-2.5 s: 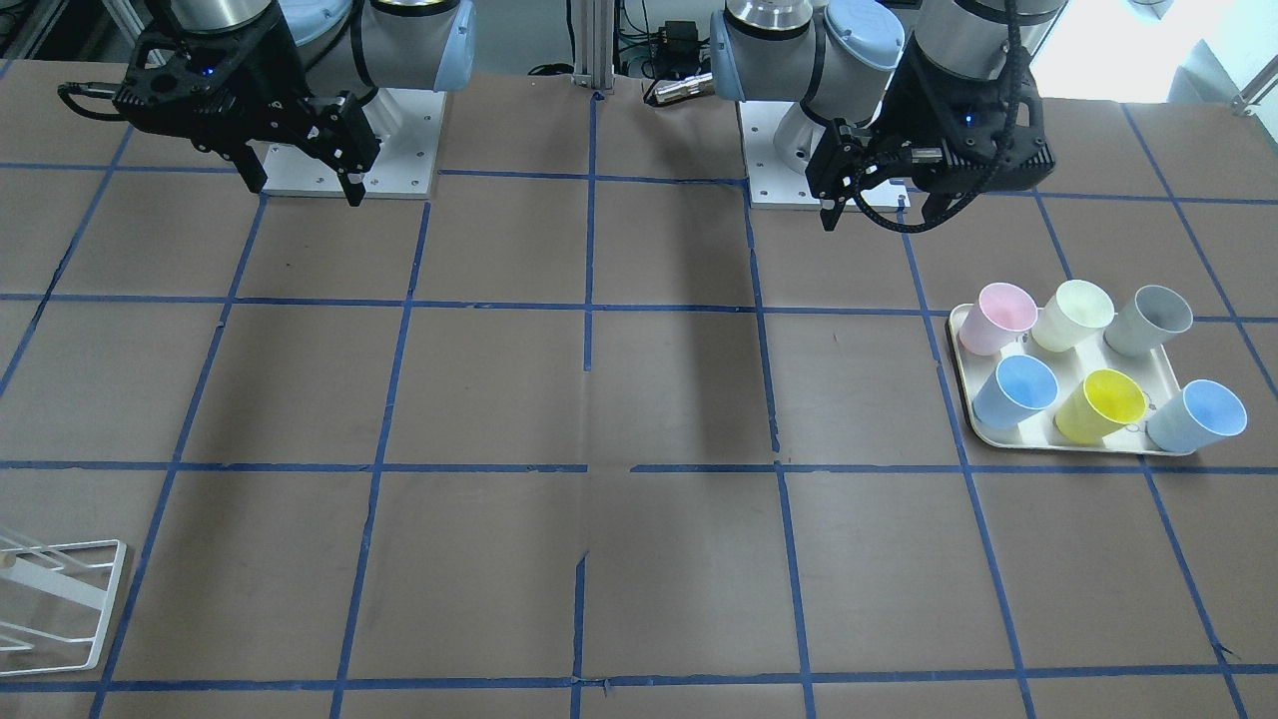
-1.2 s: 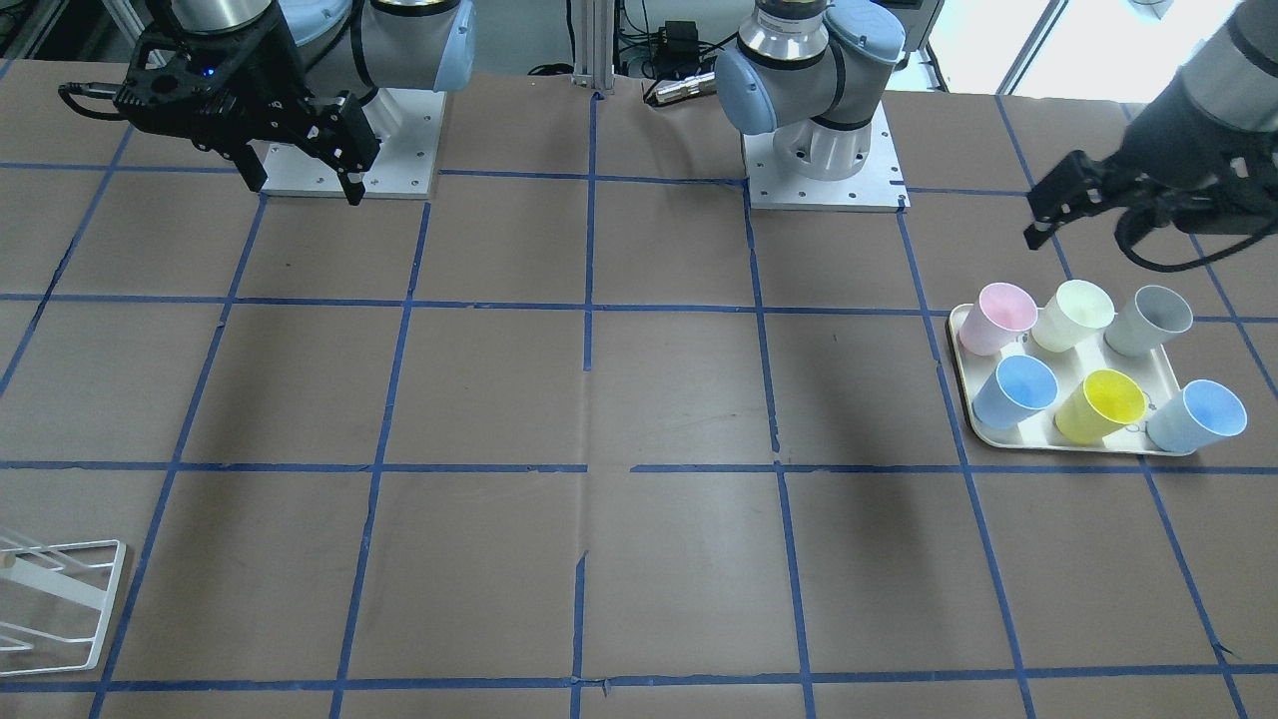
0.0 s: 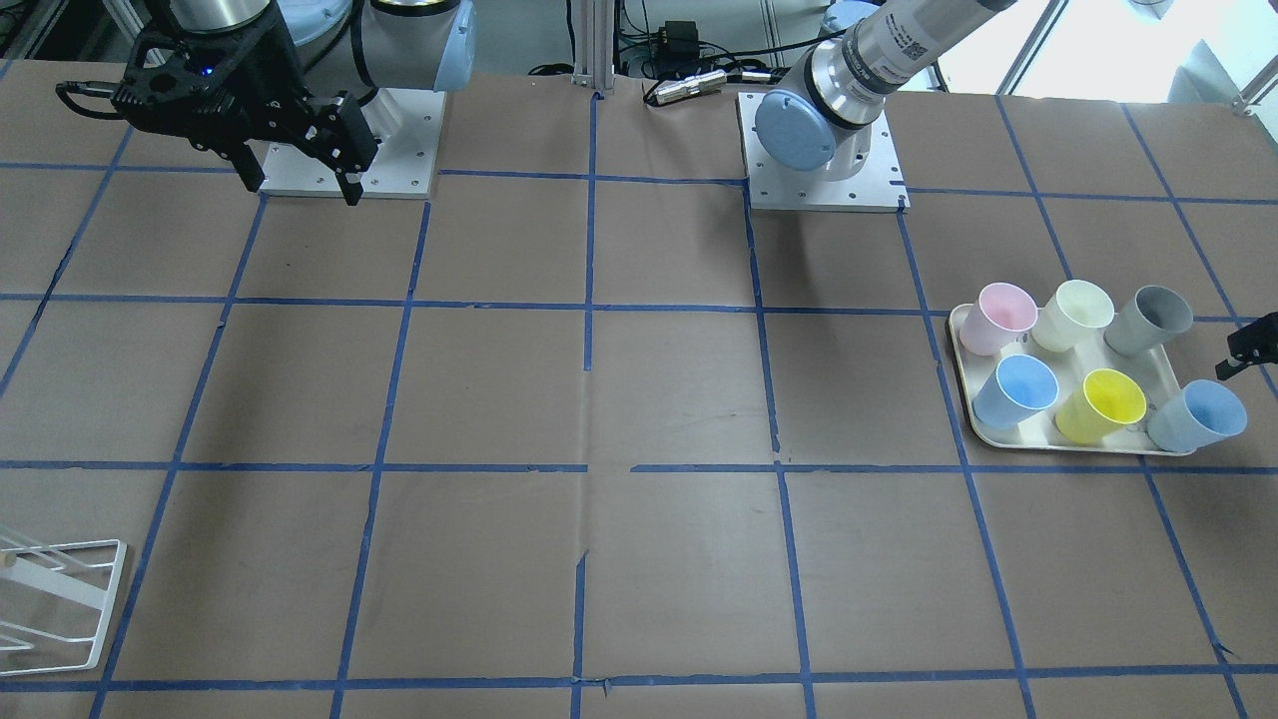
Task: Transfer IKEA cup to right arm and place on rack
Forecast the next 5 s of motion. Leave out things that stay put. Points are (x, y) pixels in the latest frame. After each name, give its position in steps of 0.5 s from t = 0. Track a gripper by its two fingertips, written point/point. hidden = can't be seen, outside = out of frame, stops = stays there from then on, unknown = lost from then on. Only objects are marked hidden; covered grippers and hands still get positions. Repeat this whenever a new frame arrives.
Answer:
light blue cup: (1196, 415) (1196, 413) (1196, 411) (1196, 409) (1203, 395) (1115, 363) (1012, 328) (883, 282) (709, 219) (605, 166) (576, 144)
robot's left gripper: outside/(1221, 369) outside/(1217, 387) (1271, 415)/(1209, 401) (1239, 414)/(1220, 410) (1231, 402)/(1228, 401) (1266, 374)/(1263, 373) (1146, 346)/(1144, 344) (885, 293)/(883, 291) (707, 228)/(706, 226) (610, 179)/(609, 176) (601, 170)/(601, 168)
robot's right gripper: (354, 198)/(265, 185) (355, 198)/(266, 185) (356, 198)/(267, 185) (357, 198)/(268, 186) (356, 198)/(267, 186) (357, 199)/(268, 186) (412, 188)/(330, 189) (494, 151)/(423, 177) (546, 101)/(499, 156) (543, 103)/(522, 166) (514, 109)/(513, 166)

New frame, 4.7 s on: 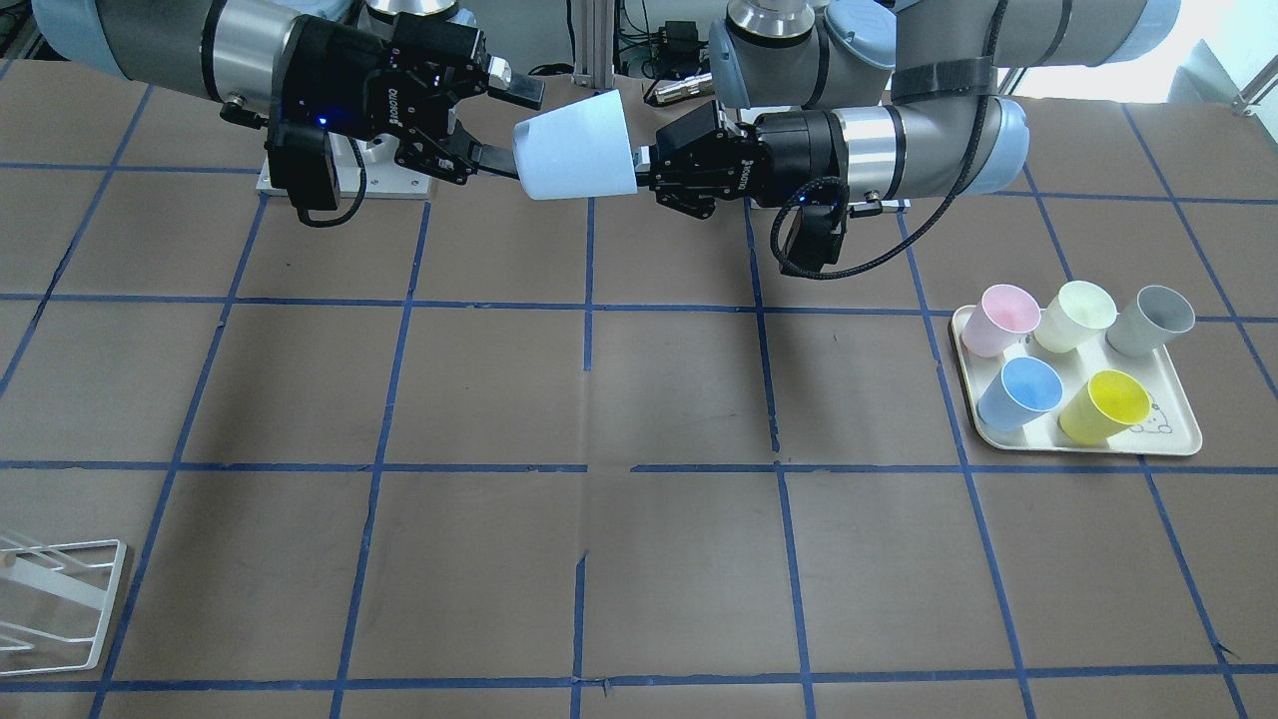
light blue cup: (575, 148) (576, 141) (577, 135) (574, 127) (570, 119) (569, 117) (569, 116) (543, 128) (475, 160) (406, 193) (328, 229)
robot's left gripper: (601, 171)/(601, 169) (601, 168)/(601, 166) (593, 155)/(594, 153) (586, 143)/(586, 141) (585, 142)/(586, 140) (585, 141)/(585, 138) (585, 140)/(585, 137) (585, 151)/(589, 123) (607, 161)/(619, 101) (629, 181)/(616, 129) (701, 266)/(656, 236)
robot's right gripper: (541, 100)/(528, 163) (504, 110)/(508, 165) (510, 103)/(521, 156) (530, 103)/(537, 156) (535, 102)/(541, 150) (547, 93)/(551, 137) (553, 97)/(556, 132) (550, 98)/(553, 134) (504, 114)/(514, 149) (418, 158)/(425, 187) (340, 199)/(316, 218)

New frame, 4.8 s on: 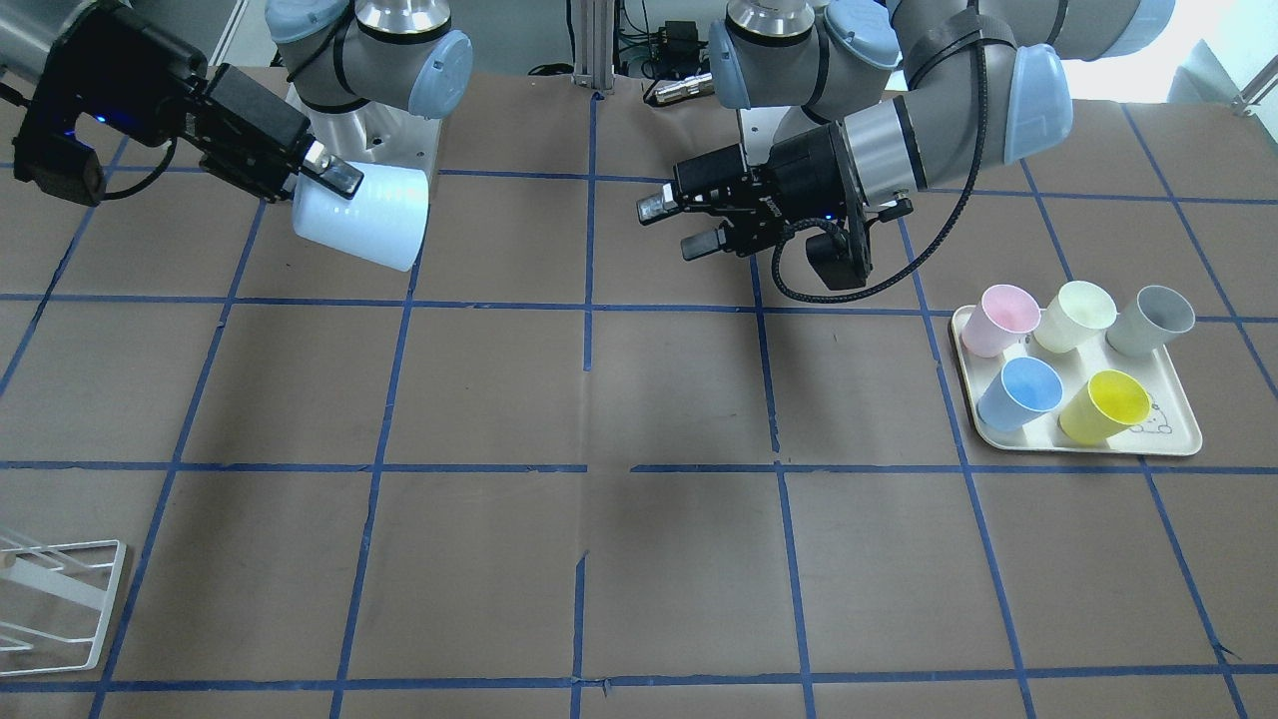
light blue cup: (361, 214) (264, 257) (151, 317) (17, 400) (3, 449) (0, 478) (0, 488) (0, 490) (2, 496) (6, 502) (19, 508)
robot's left gripper: (670, 238)/(634, 201) (776, 301)/(713, 282) (885, 283)/(797, 278) (931, 249)/(833, 250) (938, 257)/(839, 258) (937, 265)/(839, 264) (941, 266)/(843, 267) (940, 257)/(842, 258) (938, 253)/(841, 254) stops
robot's right gripper: (367, 185)/(355, 207) (287, 230)/(240, 247) (161, 301)/(94, 316) (39, 364)/outside outside outside outside outside outside (18, 477)/outside (31, 483)/outside

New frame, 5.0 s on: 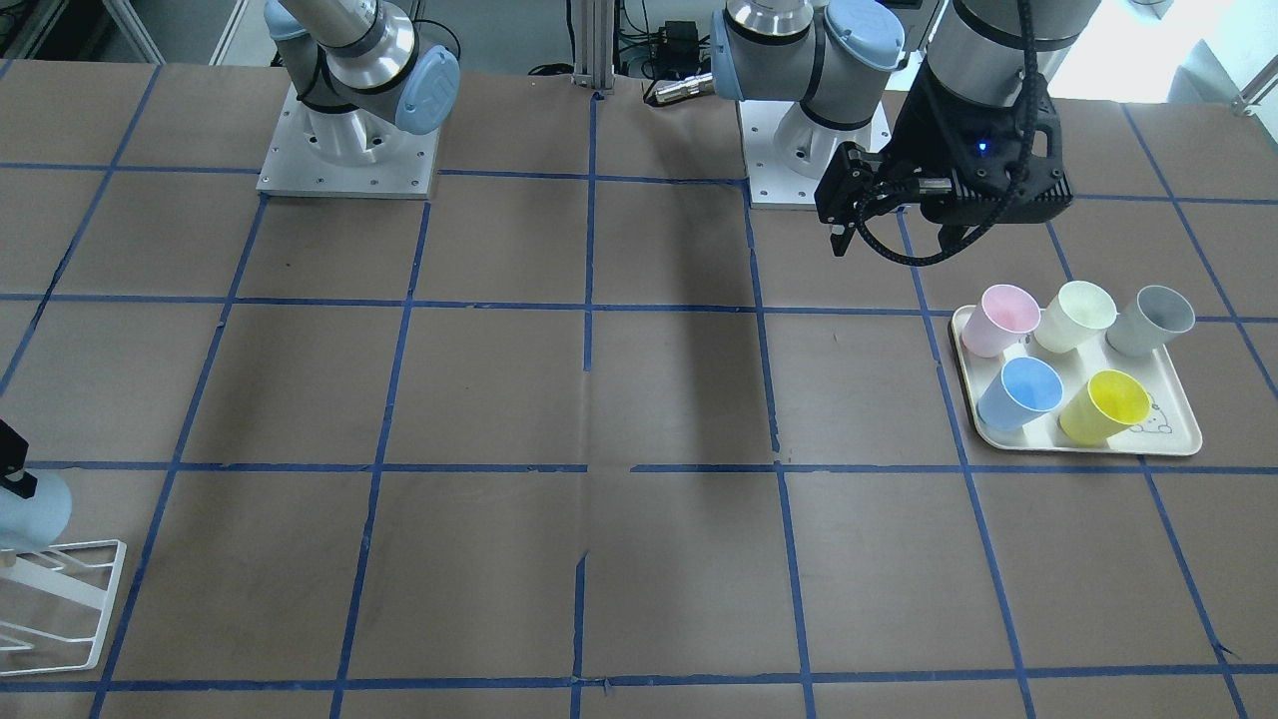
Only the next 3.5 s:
robot's right gripper: (30, 483)/outside (37, 481)/outside (30, 453)/outside (75, 323)/outside (238, 243)/(142, 240) (363, 211)/(267, 205) (377, 180)/(284, 176) (362, 180)/(269, 173)

